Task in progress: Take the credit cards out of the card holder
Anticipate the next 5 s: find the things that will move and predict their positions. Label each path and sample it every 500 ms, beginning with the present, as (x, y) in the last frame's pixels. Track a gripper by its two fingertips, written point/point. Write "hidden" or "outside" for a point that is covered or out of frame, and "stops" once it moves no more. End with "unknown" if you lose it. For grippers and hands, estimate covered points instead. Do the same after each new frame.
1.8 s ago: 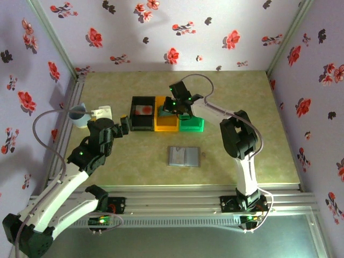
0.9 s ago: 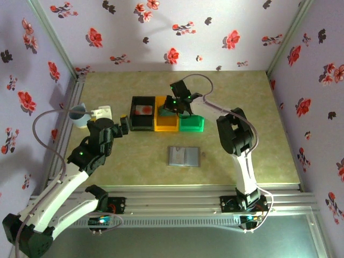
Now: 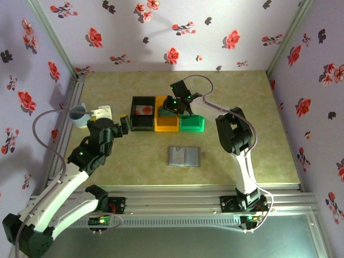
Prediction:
robot's left gripper: (100, 118)/(122, 116) (100, 118)/(122, 116) (100, 118)/(122, 116) (117, 119)/(139, 122) (136, 135)/(156, 140) (145, 155)/(164, 157) (150, 159)/(169, 161) (152, 159)/(171, 161) stops
robot's right gripper: (166, 107)/(169, 108) (166, 106)/(171, 108) (168, 98)/(173, 99) (181, 110)/(186, 111) (183, 145)/(188, 146) (183, 148)/(187, 150) (182, 152)/(186, 153) stops

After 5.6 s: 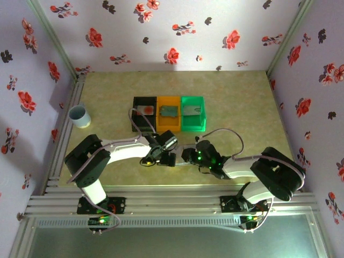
white patterned credit card: (178, 155) (177, 153) (177, 154) (180, 154) (182, 155) (185, 155) (189, 156) (190, 153) (188, 152) (184, 152) (182, 153)
robot's left gripper: (152, 162)/(171, 163) (152, 162)/(171, 163) (152, 162)/(171, 163) (152, 162)/(171, 163) (152, 162)/(171, 163) (152, 162)/(171, 163) (154, 162)/(173, 164) (156, 154)/(175, 155) (166, 157)/(179, 156) (176, 154)/(184, 153) (180, 153)/(185, 152)
robot's right gripper: (182, 153)/(183, 153) (181, 152)/(181, 152) (182, 153)/(182, 153) (185, 153)/(185, 153) (187, 153)/(187, 153) (190, 153)/(190, 153) (194, 154)/(194, 154) (196, 151)/(196, 151) (194, 150)/(194, 150) (189, 150)/(189, 150) (188, 151)/(188, 151)

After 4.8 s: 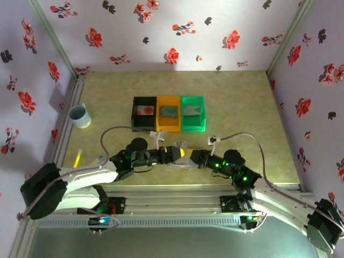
white patterned credit card: (182, 153) (182, 153) (181, 154) (176, 160) (172, 166) (169, 171) (169, 175) (172, 171) (177, 163) (180, 155) (179, 152)
robot's left gripper: (179, 153)/(185, 152) (181, 153)/(184, 152) (182, 154)/(183, 153) (180, 155)/(180, 155) (171, 161)/(171, 161) (169, 172)/(169, 172) (169, 175)/(169, 175) (168, 175)/(169, 176) (161, 156)/(165, 159) (164, 155)/(167, 155) (171, 153)/(172, 154)
robot's right gripper: (188, 151)/(188, 151) (188, 151)/(188, 151) (188, 152)/(188, 152) (188, 153)/(190, 153) (183, 159)/(189, 156) (178, 166)/(180, 163) (175, 171)/(176, 170) (175, 172)/(175, 172) (182, 166)/(182, 166) (189, 154)/(189, 154) (188, 152)/(188, 152)

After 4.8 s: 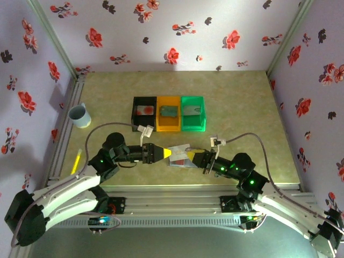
white patterned credit card: (180, 153) (179, 151) (177, 151) (176, 155) (174, 163) (174, 162) (178, 157) (188, 140) (190, 127) (192, 113) (193, 109)
robot's left gripper: (170, 152)/(171, 153) (173, 153)/(174, 154) (175, 154)/(175, 154) (173, 158)/(173, 158) (170, 165)/(170, 165) (170, 163)/(170, 163) (166, 156)/(169, 158) (132, 124)/(149, 131) (106, 128)/(128, 129) stops
robot's right gripper: (188, 152)/(188, 152) (188, 150)/(188, 150) (187, 150)/(187, 150) (187, 157)/(189, 154) (182, 164)/(183, 162) (182, 164)/(182, 163) (183, 164)/(183, 164) (197, 139)/(197, 139) (201, 114)/(201, 114) (196, 107)/(196, 107) (195, 108)/(195, 108)

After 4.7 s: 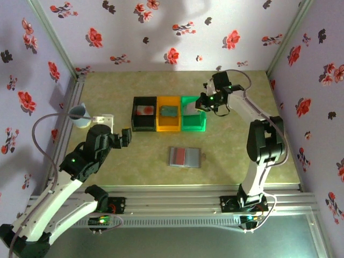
robot's right gripper: (196, 108)/(196, 108) (194, 108)/(194, 108) (192, 106)/(192, 106) (191, 107)/(191, 107) (192, 107)/(192, 107) (191, 106)/(193, 107) (193, 105)/(196, 106) (195, 97)/(197, 97) (188, 103)/(188, 103) (192, 105)/(192, 105) (194, 105)/(194, 105)

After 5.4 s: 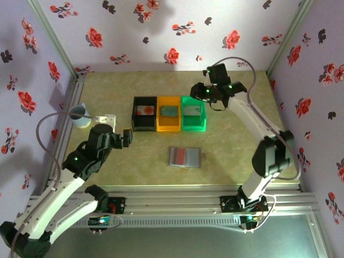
robot's left gripper: (105, 128)/(127, 129) (118, 130)/(138, 134) (131, 139)/(151, 143) (144, 150)/(163, 153) (155, 147)/(173, 149) (160, 147)/(178, 147) (165, 150)/(183, 149) (170, 153)/(187, 152) (173, 157)/(190, 156) stops
robot's right gripper: (193, 94)/(198, 95) (189, 128)/(198, 130) (184, 150)/(192, 151) (186, 153)/(189, 154) (192, 156)/(193, 156) (196, 159)/(196, 159) stops

